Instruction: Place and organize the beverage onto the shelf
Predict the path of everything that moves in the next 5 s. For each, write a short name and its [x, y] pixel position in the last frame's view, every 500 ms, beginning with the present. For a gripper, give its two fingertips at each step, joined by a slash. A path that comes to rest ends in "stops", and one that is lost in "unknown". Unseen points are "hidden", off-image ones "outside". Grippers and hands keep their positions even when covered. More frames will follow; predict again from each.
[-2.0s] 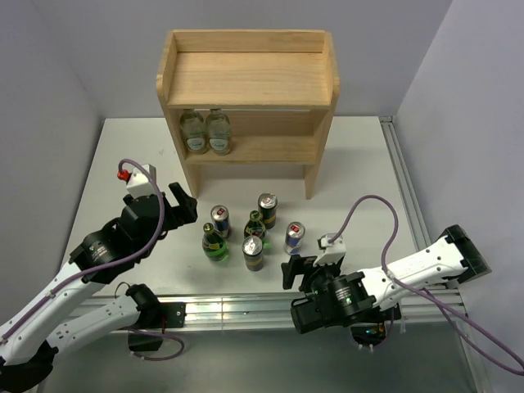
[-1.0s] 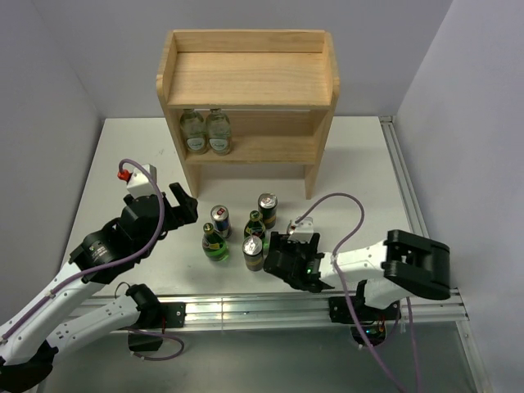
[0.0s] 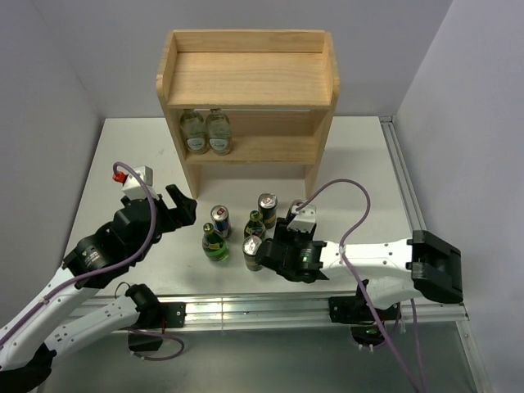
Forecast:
blue and silver can: [296, 215] [286, 151] [311, 45] [301, 47] [316, 50] [329, 47] [324, 42] [304, 38] [303, 46] [298, 61] hidden
robot's right gripper: [282, 226]/[300, 228] [270, 161]/[291, 162] [292, 61]/[317, 66] [291, 69]/[313, 70] [289, 73]/[321, 78] [287, 73]/[321, 78] [297, 74]/[318, 77] [302, 73]/[302, 73] [299, 79]/[302, 80] [292, 91]/[305, 94] [279, 43]/[318, 55]

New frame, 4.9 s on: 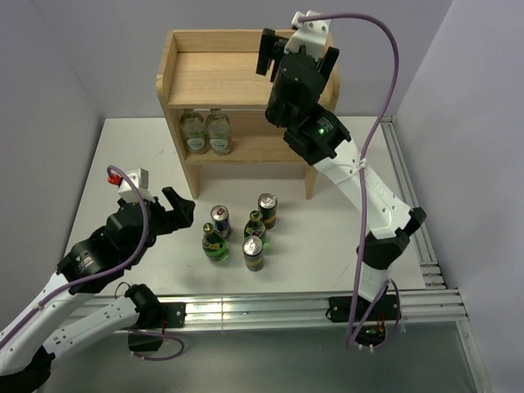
blue and silver can: hidden [300, 60] [300, 59] [303, 62] [308, 57] [301, 97] [300, 168] [303, 149] [312, 127] [277, 135] [271, 170]
robot's right gripper: [278, 47]/[317, 58] [274, 63]/[309, 71] [287, 68]/[306, 74] [289, 70]/[309, 76] [290, 70]/[316, 76] [283, 114]/[312, 117] [285, 192]/[311, 189] [283, 184]/[304, 176] [316, 136]/[343, 127] [255, 162]/[274, 143] [267, 201]/[289, 192]

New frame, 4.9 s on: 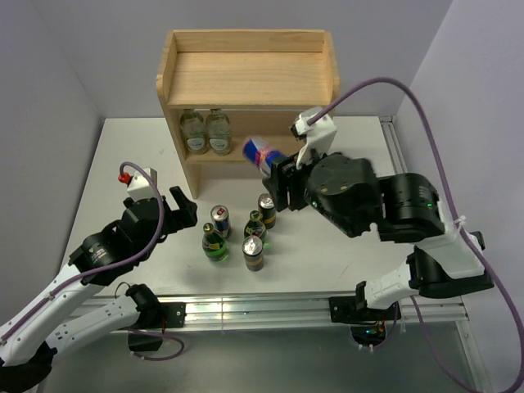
blue and silver can: [266, 158] [291, 225] [282, 233] [276, 238] [275, 237] [276, 235] [277, 234] [277, 234] [279, 230] [281, 225] [296, 202]
robot's left gripper: [165, 211]/[195, 205] [166, 211]/[195, 205] [167, 213]/[196, 208] [167, 213]/[196, 208] [167, 213]/[196, 209] [171, 214]/[200, 209] [174, 214]/[203, 210] [175, 214]/[205, 211] [176, 215]/[206, 212] [177, 218]/[208, 216] [177, 219]/[207, 217]
robot's right gripper: [264, 180]/[287, 169] [289, 238]/[309, 235] [279, 252]/[298, 252] [269, 246]/[286, 246] [268, 248]/[296, 245] [275, 220]/[299, 218] [283, 260]/[305, 254] [270, 246]/[293, 241] [269, 227]/[292, 225] [270, 221]/[285, 220] [284, 198]/[302, 199]

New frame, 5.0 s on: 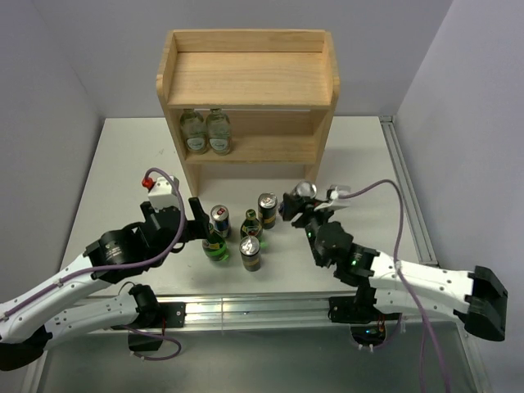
blue and silver can: [298, 199] [301, 148] [300, 132] [298, 131] stops
black can with yellow band: [251, 253] [251, 253] [251, 253] [251, 253] [251, 253] [251, 253] [251, 253] [251, 253] [251, 253] [260, 240] [286, 133]
robot's right gripper: [285, 193]/[303, 195] [290, 146]/[310, 149] [291, 129]/[310, 133] [287, 123]/[307, 127] [280, 128]/[309, 133] [287, 176]/[317, 177] [266, 261]/[287, 247] [247, 267]/[269, 252] [234, 256]/[256, 243] [244, 244]/[263, 234] [269, 104]/[296, 102]

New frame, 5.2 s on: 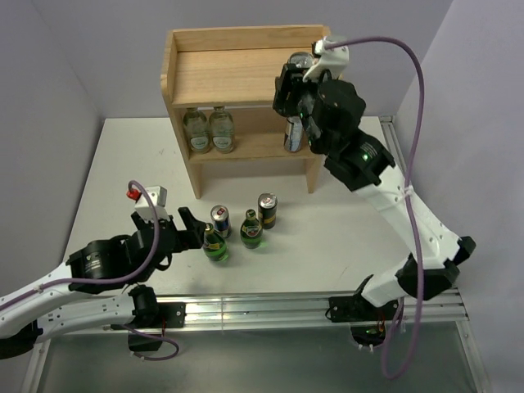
black can with yellow band: [298, 80] [304, 65] [304, 59] stops
black can with yellow band: [267, 210] [267, 210] [267, 210] [267, 210] [267, 210] [267, 210] [267, 210] [267, 210] [267, 210] [273, 201] [272, 135]
robot's right gripper: [278, 77]/[305, 77] [292, 57]/[318, 58] [294, 48]/[320, 51] [288, 51]/[324, 56] [284, 76]/[320, 78] [290, 96]/[327, 98] [269, 221]/[294, 215] [257, 223]/[282, 219] [255, 213]/[280, 210] [263, 211]/[281, 207] [254, 120]/[279, 117]

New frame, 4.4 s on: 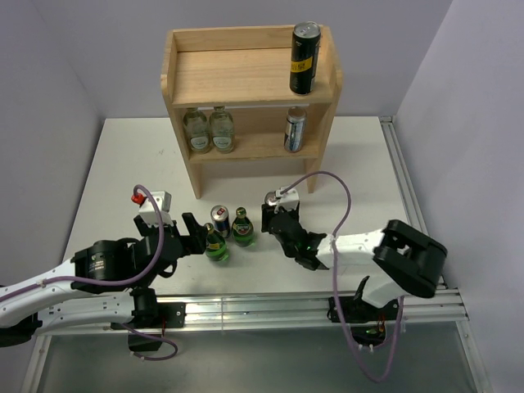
black can with yellow band: [273, 209] [272, 143] [271, 77] [269, 66] [270, 64] [265, 63] [272, 54] stops
robot's left gripper: [175, 230]/[206, 229] [175, 229]/[206, 229] [173, 229]/[204, 228] [173, 229]/[203, 228] [173, 230]/[203, 229] [174, 230]/[204, 229] [174, 230]/[204, 229] [174, 230]/[204, 229] [174, 230]/[204, 229] [177, 229]/[207, 229] [200, 248]/[230, 250]
robot's right gripper: [263, 211]/[281, 208] [253, 136]/[277, 133] [255, 78]/[281, 76] [259, 66]/[285, 63] [257, 61]/[292, 60] [254, 64]/[287, 63] [259, 61]/[285, 61] [250, 65]/[286, 65] [253, 78]/[288, 78] [259, 124]/[294, 124] [286, 188]/[316, 190]

